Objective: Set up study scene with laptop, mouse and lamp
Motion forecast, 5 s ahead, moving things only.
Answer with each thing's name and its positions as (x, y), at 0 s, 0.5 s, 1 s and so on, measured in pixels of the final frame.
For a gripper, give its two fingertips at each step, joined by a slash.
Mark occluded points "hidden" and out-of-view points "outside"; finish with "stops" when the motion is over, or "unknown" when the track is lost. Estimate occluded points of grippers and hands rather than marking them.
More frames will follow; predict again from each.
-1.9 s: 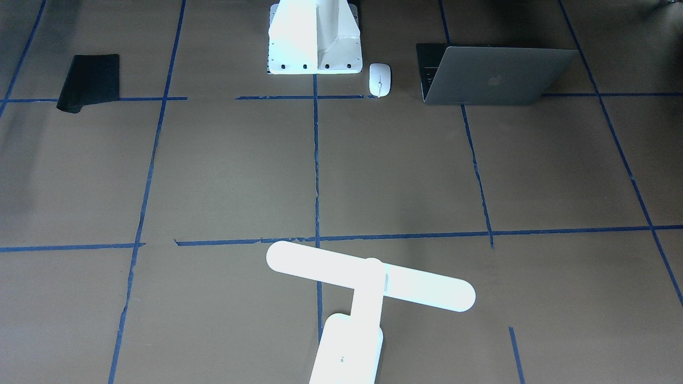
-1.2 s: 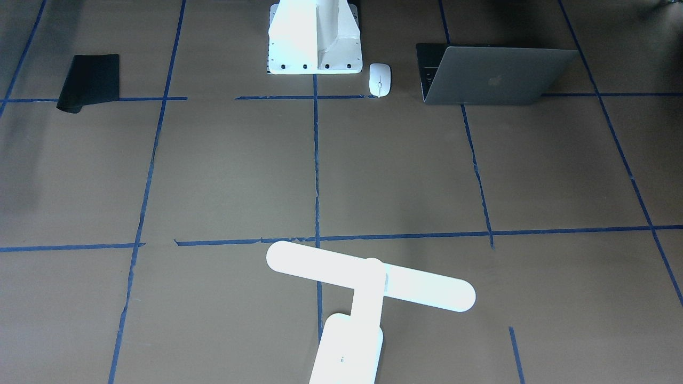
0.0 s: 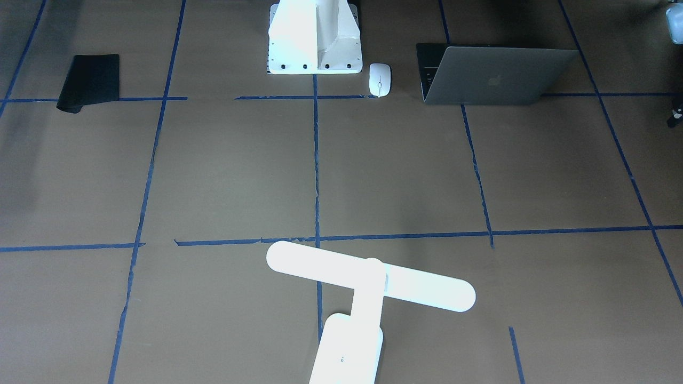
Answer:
silver laptop: (490, 75) (490, 75) (490, 75) (490, 75) (490, 75) (490, 75) (492, 76) (501, 80) (509, 84) (500, 128) (477, 168)
robot's left gripper: outside/(673, 125) (682, 112)/(649, 110) (621, 79)/(594, 86) (567, 39)/(543, 55) (540, 29)/(526, 54) (523, 32)/(514, 59) (511, 45)/(506, 64) (506, 56)/(505, 59) (516, 65)/(516, 66) (515, 106)/(514, 108) (482, 160)/(481, 162)

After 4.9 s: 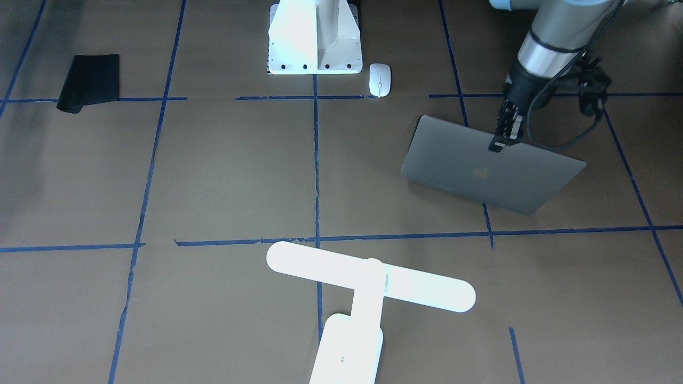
silver laptop: (491, 164) (430, 179) (370, 194) (328, 206) (329, 213) stops
robot's left gripper: (493, 150)/(493, 151) (432, 184)/(432, 186) (346, 191)/(346, 193) (326, 211)/(326, 214) (330, 221)/(330, 223) (322, 213)/(321, 231) (339, 177)/(333, 205) (378, 131)/(364, 151) (400, 109)/(375, 126) (398, 105)/(372, 121) (398, 105)/(372, 121)
robot's right gripper: outside outside outside outside outside outside outside (35, 124)/(0, 129) (54, 99)/(22, 101) (66, 93)/(38, 93) (72, 94)/(44, 94)

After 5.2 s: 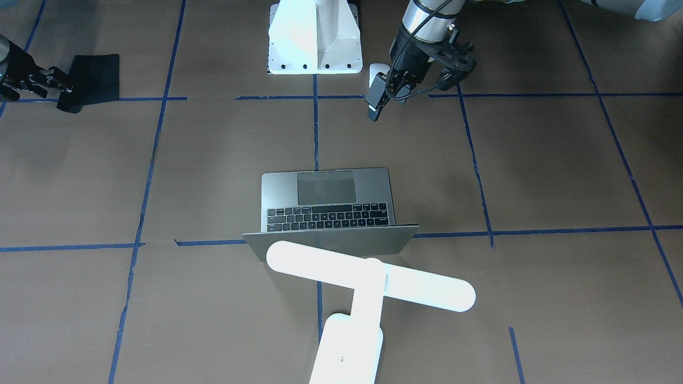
black mouse pad: (91, 81) (105, 88) (120, 95) (140, 112) (172, 155) (205, 198) (218, 215) stops
robot's left gripper: (398, 103)/(372, 119) (400, 97)/(374, 111) (401, 91)/(375, 104) (403, 89)/(377, 103) (410, 88)/(380, 98) (424, 82)/(390, 86) (416, 73)/(381, 73) (415, 69)/(381, 69) (408, 69)/(375, 67) (400, 74)/(368, 70) (394, 81)/(363, 75)
robot's right gripper: (73, 94)/(45, 94) (73, 93)/(58, 93) (76, 93)/(75, 93) (119, 118)/(119, 118) (155, 173)/(155, 173) (185, 216)/(184, 216) (196, 227)/(194, 227) (199, 230)/(184, 229) (182, 229)/(152, 226) (174, 227)/(145, 224) (174, 226)/(145, 224)

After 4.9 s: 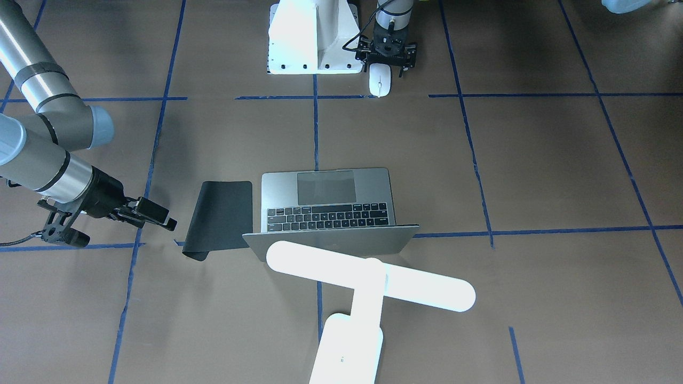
white computer mouse: (380, 80) (380, 80) (380, 80) (380, 80) (380, 80) (375, 80) (369, 81) (344, 93) (300, 120) (253, 151) (230, 174)
robot's left gripper: (395, 80)/(364, 74) (395, 82)/(364, 77) (396, 83)/(365, 78) (396, 84)/(366, 79) (395, 84)/(367, 80) (391, 85)/(370, 81) (386, 84)/(365, 80) (356, 97)/(335, 91) (315, 123)/(292, 116) (262, 160)/(239, 154) (227, 187)/(202, 181)
robot's right gripper: (174, 226)/(145, 224) (175, 226)/(146, 224) (175, 226)/(146, 224) (175, 226)/(146, 224) (176, 225)/(147, 223) (176, 224)/(147, 222) (177, 221)/(148, 220) (155, 217)/(127, 215) (108, 209)/(82, 205) (98, 206)/(72, 201) (97, 204)/(72, 200)

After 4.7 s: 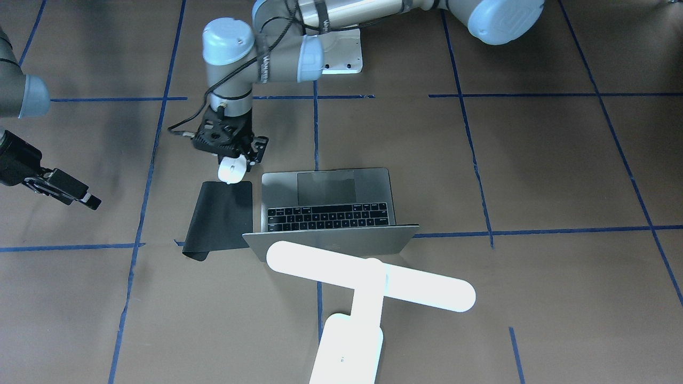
white computer mouse: (233, 164) (227, 182) (222, 199) (219, 212) stops
robot's left gripper: (245, 171)/(221, 165) (225, 195)/(201, 190) (230, 213)/(205, 208) (232, 218)/(207, 213) (234, 215)/(196, 208) (220, 206)/(179, 199) (230, 183)/(188, 175) (265, 168)/(223, 159) (354, 160)/(313, 153) (433, 157)/(392, 149) (522, 160)/(477, 150)
robot's right gripper: (97, 205)/(73, 201) (97, 202)/(72, 198) (98, 201)/(73, 197) (100, 199)/(75, 196) (100, 198)/(75, 195) (98, 197)/(73, 194) (74, 199)/(50, 194) (44, 191)/(19, 189) (16, 185)/outside outside outside

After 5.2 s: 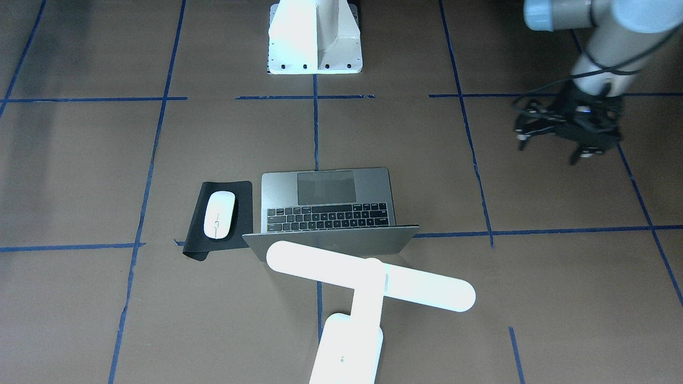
robot's left gripper: (575, 162)/(528, 149) outside/(640, 147) outside outside outside outside outside outside stops

